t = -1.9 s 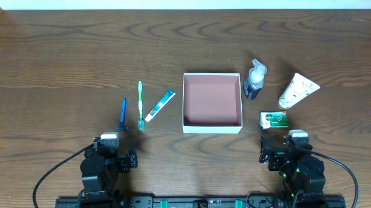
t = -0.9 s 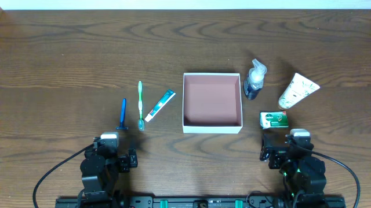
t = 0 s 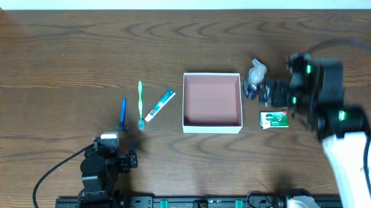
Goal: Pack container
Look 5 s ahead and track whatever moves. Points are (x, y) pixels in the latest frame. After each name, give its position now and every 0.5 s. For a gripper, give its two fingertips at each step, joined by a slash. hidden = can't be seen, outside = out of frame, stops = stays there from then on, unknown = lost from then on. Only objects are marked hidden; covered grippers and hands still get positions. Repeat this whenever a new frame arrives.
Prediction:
clear pump bottle with blue liquid: (254, 80) (254, 80) (254, 80) (256, 80) (247, 67) (219, 77) (198, 89) (193, 90) stops
robot's right gripper: (257, 83)/(287, 86) (245, 70)/(272, 72) (249, 78)/(269, 80) (254, 77)/(264, 78) (248, 70)/(259, 71) (213, 75)/(225, 75) (189, 84)/(204, 86) (199, 83)/(230, 83) (290, 57)/(328, 68) (289, 75)/(319, 71) (291, 82)/(305, 80)

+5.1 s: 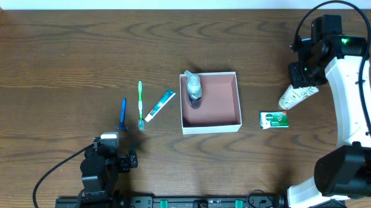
white lotion tube: (297, 91) (294, 88) (281, 62) (242, 73) (222, 84) (219, 84) stops
green and white soap box: (274, 120) (274, 120) (274, 121) (274, 121) (274, 121) (274, 121) (274, 121) (274, 121) (273, 120) (267, 116) (261, 111)
robot's right gripper: (292, 83)/(305, 81) (303, 86)/(303, 86) (290, 56)/(290, 56) (245, 70)/(245, 70) (219, 75)/(221, 75) (226, 65)/(257, 66) (274, 82)/(306, 90) (264, 111)/(286, 128) (264, 111)/(277, 132) (271, 120)/(278, 133) (273, 121)/(283, 130)

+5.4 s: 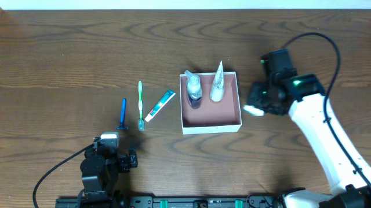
green and white soap box: (256, 107) (240, 109) (224, 111) (218, 112) stops
robot's left gripper: (105, 137)/(134, 139) (105, 137)/(134, 139) (105, 137)/(134, 139) (105, 137)/(134, 139) (104, 134)/(133, 136) (114, 127)/(142, 129) (109, 95)/(137, 93) (115, 110)/(133, 109) (119, 111)/(127, 111) (121, 114)/(123, 114) (158, 93)/(159, 93)
robot's right gripper: (249, 99)/(262, 104) (223, 104)/(236, 107) (218, 104)/(239, 111) (275, 82)/(300, 100) (303, 86)/(326, 108) stops

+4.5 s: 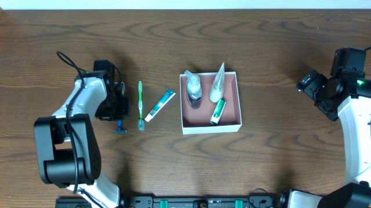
blue razor: (120, 118) hidden hidden hidden (199, 114) stops
green and white toothbrush: (140, 106) (140, 106) (140, 106) (140, 106) (140, 106) (140, 106) (140, 108) hidden hidden hidden (206, 112)
robot's left gripper: (121, 114)/(123, 114) (158, 93)/(159, 93) (212, 110)/(212, 111) (193, 110)/(197, 121) (128, 81)/(148, 86) (137, 99)/(148, 100) (142, 102)/(144, 102) (136, 91)/(137, 91) (197, 108)/(198, 110) (213, 102)/(214, 109) (178, 95)/(187, 123)

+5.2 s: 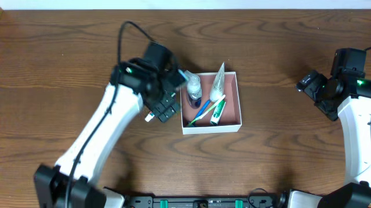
small toothpaste tube: (160, 105) (160, 105) (160, 105) (154, 107) (153, 112) (152, 117) (149, 118) (145, 116) hidden hidden hidden
robot's left gripper: (157, 88)/(175, 111) (152, 99)/(168, 109) (151, 107)/(160, 111) (149, 109)/(154, 111) (151, 90)/(163, 100) (145, 104)/(160, 111) (150, 115)/(155, 117) (148, 118)/(149, 119) (198, 105)/(198, 107) (216, 105)/(218, 118) (168, 88)/(188, 115)

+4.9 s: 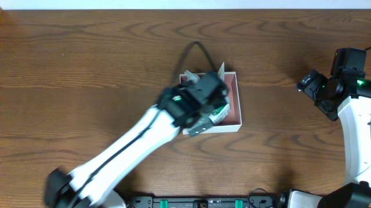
robot's left gripper: (188, 91)/(201, 120) (96, 87)/(135, 96) (75, 107)/(116, 112) (81, 135)/(115, 131) (98, 141)/(128, 139) stops
robot's right gripper: (303, 86)/(325, 108) (303, 86)/(325, 108) (303, 86)/(325, 108) (303, 86)/(325, 108) (303, 86)/(325, 108) (303, 86)/(325, 108) (303, 86)/(325, 108) (290, 99)/(316, 117) (272, 128)/(299, 135) stops

